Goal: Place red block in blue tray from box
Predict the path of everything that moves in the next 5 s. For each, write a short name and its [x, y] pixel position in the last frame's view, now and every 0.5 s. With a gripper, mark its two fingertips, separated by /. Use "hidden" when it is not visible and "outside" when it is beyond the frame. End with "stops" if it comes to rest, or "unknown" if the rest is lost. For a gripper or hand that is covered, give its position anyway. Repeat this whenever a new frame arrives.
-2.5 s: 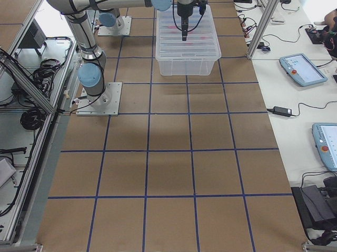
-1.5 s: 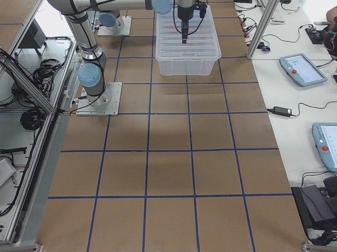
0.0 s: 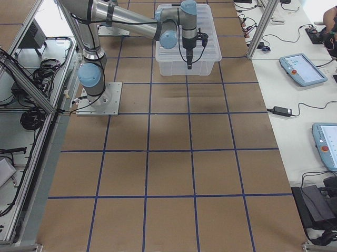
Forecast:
clear plastic box lid: [186, 31] [187, 40] [187, 45] [187, 50] stops
robot's left gripper: outside outside outside outside outside/[186, 4] [186, 11]/[188, 17] [185, 18]/[188, 24] [185, 23]/[188, 29] [185, 27]/[187, 33] [186, 30]/[187, 33] [189, 26]/[190, 29]
robot's right gripper: [190, 60]/[190, 69] [190, 69]/[190, 77] [189, 79]/[187, 87] [188, 83]/[186, 91] [187, 83]/[184, 92] [192, 70]/[189, 78] [191, 41]/[191, 51] [188, 36]/[188, 47] stops

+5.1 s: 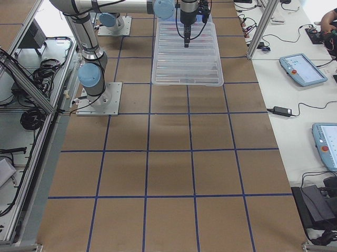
clear plastic box lid: [187, 52] [187, 52] [187, 52] [187, 52] [187, 52] [187, 52] [187, 52] [187, 52] [187, 50] [187, 49] [187, 44]
robot's left gripper: [190, 25]/[191, 27] [191, 12]/[192, 14] outside/[189, 1] outside [183, 7]/[183, 9] [183, 9]/[183, 11] outside/[183, 2] outside outside outside outside
robot's right gripper: [187, 36]/[186, 47] [187, 36]/[186, 47] [187, 36]/[186, 47] [187, 37]/[187, 47] [189, 42]/[189, 53] [190, 59]/[191, 71] [184, 78]/[186, 90] [181, 91]/[184, 104] [181, 91]/[183, 104] [185, 85]/[186, 98] [187, 74]/[187, 85]

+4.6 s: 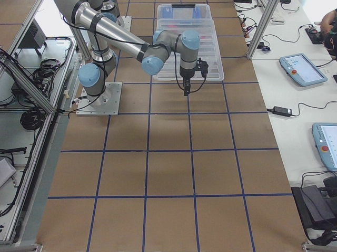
clear plastic box lid: [187, 49] [187, 42] [187, 35] [187, 31] stops
robot's right gripper: [185, 82]/[186, 95] [187, 70]/[187, 81] [187, 61]/[188, 71] [192, 54]/[193, 65] [192, 35]/[194, 45] [189, 32]/[191, 42] stops

